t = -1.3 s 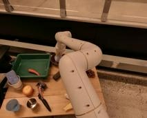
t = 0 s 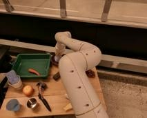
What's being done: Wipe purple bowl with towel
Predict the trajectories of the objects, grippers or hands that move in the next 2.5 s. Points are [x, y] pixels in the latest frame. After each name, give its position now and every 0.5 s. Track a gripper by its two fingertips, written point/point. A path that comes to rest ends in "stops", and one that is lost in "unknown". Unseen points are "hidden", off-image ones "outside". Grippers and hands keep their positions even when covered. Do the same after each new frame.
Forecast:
light blue towel: [57, 59] [57, 61] [57, 63] [57, 60] [57, 61] [57, 63]
robot's right gripper: [59, 55]/[60, 56] [56, 57]/[56, 57] [55, 60]/[56, 60] [59, 56]/[60, 56] [56, 57]/[57, 57] [56, 61]/[57, 61]

